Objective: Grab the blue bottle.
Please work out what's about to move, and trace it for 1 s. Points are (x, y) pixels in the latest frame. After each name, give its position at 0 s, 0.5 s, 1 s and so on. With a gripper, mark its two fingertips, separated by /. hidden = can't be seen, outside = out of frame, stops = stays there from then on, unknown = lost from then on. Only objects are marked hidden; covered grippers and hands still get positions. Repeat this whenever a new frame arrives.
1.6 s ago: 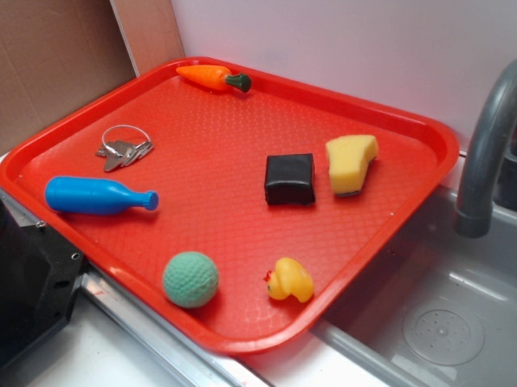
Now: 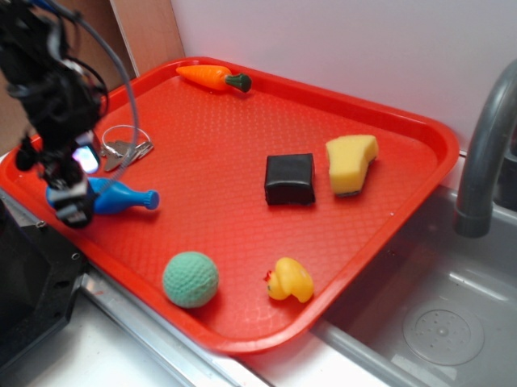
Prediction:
blue bottle: (99, 196) (105, 193) (76, 119)
robot's right gripper: (100, 170)/(93, 211) (129, 195)/(128, 229) (94, 125)/(117, 149)

